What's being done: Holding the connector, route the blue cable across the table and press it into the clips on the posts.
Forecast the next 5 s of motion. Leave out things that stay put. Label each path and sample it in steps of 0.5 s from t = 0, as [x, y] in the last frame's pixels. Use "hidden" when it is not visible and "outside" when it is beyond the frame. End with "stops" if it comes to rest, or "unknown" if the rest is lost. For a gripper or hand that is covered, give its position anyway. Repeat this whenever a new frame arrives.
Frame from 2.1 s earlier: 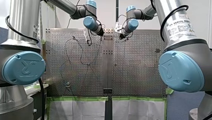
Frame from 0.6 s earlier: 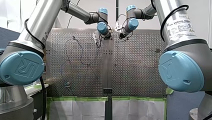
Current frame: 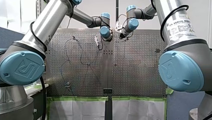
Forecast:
thin blue cable: [89, 57] [89, 57] [89, 57] [89, 57] [89, 58] [89, 59] [89, 60] [90, 61] stops
robot's left gripper: [110, 38] [109, 38] [108, 40] [108, 41] [108, 46] [108, 50] [107, 60] [106, 67] [110, 65] [111, 65] [111, 67]
robot's right gripper: [121, 36] [121, 36] [121, 38] [121, 41] [121, 47] [122, 51] [122, 54] [122, 57] [123, 62] [125, 65] [127, 65]

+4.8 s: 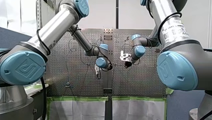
robot's left gripper: [111, 66] [110, 64] [109, 63] [108, 65] [109, 61] [114, 61] [123, 64] [123, 62] [124, 64] [125, 66] [126, 65]
robot's right gripper: [126, 65] [128, 65] [130, 64] [130, 64] [130, 63] [130, 63] [133, 63] stops

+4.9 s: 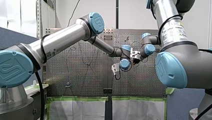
thin blue cable: [92, 60] [92, 60] [93, 59] [94, 59] [94, 58] [95, 58] stops
robot's left gripper: [126, 66] [125, 65] [125, 60] [123, 50] [122, 47] [123, 46] [122, 42] [120, 41] [119, 42] [120, 43] [123, 44]
robot's right gripper: [134, 62] [134, 62] [134, 54] [134, 45] [134, 42] [133, 36] [134, 35] [136, 37] stops

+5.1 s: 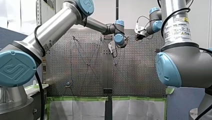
robot's left gripper: [123, 44] [123, 40] [121, 34] [119, 28] [115, 21] [115, 25] [114, 32] [112, 37] [110, 41] [108, 45] [101, 54]

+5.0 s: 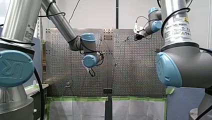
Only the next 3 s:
robot's left gripper: [101, 54] [94, 65] [89, 72] stops

